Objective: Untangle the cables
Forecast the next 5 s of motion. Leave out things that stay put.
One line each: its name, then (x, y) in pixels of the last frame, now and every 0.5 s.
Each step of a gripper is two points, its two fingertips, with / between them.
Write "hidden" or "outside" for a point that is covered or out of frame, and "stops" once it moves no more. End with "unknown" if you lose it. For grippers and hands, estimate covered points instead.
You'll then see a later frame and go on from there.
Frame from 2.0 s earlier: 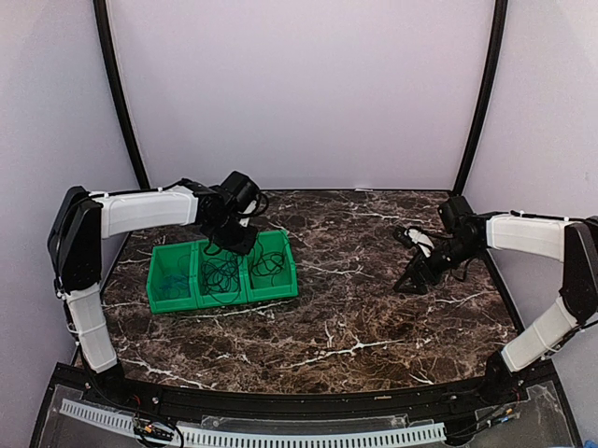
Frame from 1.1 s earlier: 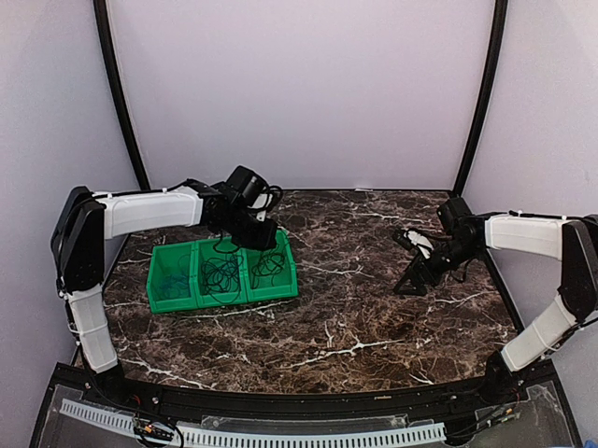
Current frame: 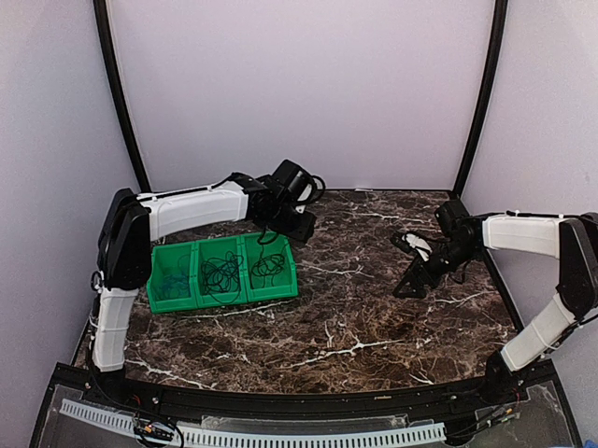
robot's left gripper: (295, 228)/(312, 235) (296, 239)/(297, 239) (290, 228)/(291, 228) (279, 254)/(279, 254) (261, 253)/(273, 254) (275, 227)/(298, 232) (349, 276)/(368, 284) (358, 298)/(372, 302) (363, 300)/(364, 300) (304, 263)/(305, 263) (193, 209)/(194, 209)
robot's right gripper: (395, 294)/(406, 275) (395, 294)/(406, 276) (395, 296)/(406, 278) (394, 298)/(405, 280) (409, 263)/(429, 242) (439, 270)/(457, 259) (440, 280)/(442, 279) (439, 281)/(440, 280) (439, 281)/(439, 281) (446, 280)/(447, 279) (451, 279)/(452, 279)

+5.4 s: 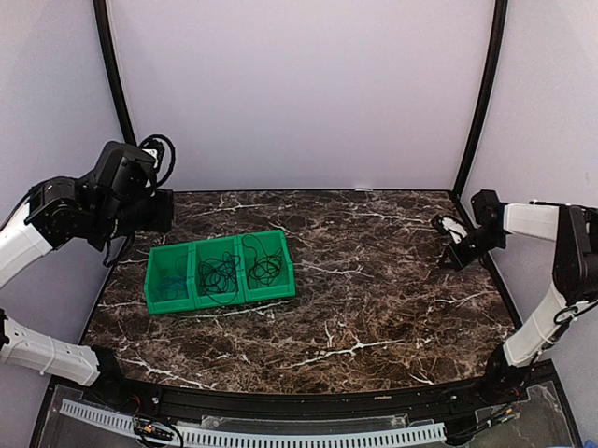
thin black cable: (218, 273) (219, 264) (229, 251) (249, 239) (269, 236) (271, 243) (269, 245) (274, 236) (277, 236) (270, 243) (273, 259)
robot's left gripper: (169, 204)/(170, 204) (197, 213)/(198, 213) (200, 201)/(201, 201) (233, 167)/(234, 167) (259, 178)/(260, 178) (254, 191)/(255, 191) (239, 201)/(240, 201) (284, 189)/(284, 189) (284, 185)/(284, 185) (251, 199)/(251, 200) (257, 228)/(257, 229)
robot's right gripper: (439, 264)/(439, 264) (358, 212)/(358, 212) (288, 245)/(288, 245) (276, 259)/(280, 253) (318, 252)/(325, 239) (376, 281)/(383, 267) (377, 278)/(383, 264) (376, 283)/(382, 269) stops

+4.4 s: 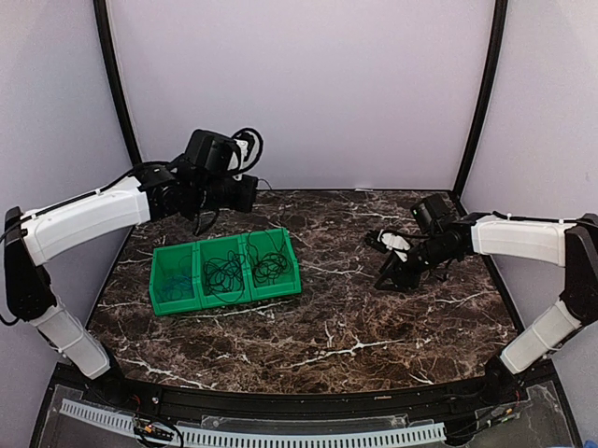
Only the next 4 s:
thin black cable: (270, 240) (272, 257) (276, 263) (276, 262) (275, 263) (275, 265) stops
robot's left gripper: (253, 190)/(254, 190) (253, 222)/(254, 222) (267, 249)/(268, 250) (261, 259)/(272, 262) (247, 233)/(268, 236) (285, 261)/(302, 263) (290, 263)/(291, 263) (274, 265)/(276, 265) (253, 245)/(277, 249)

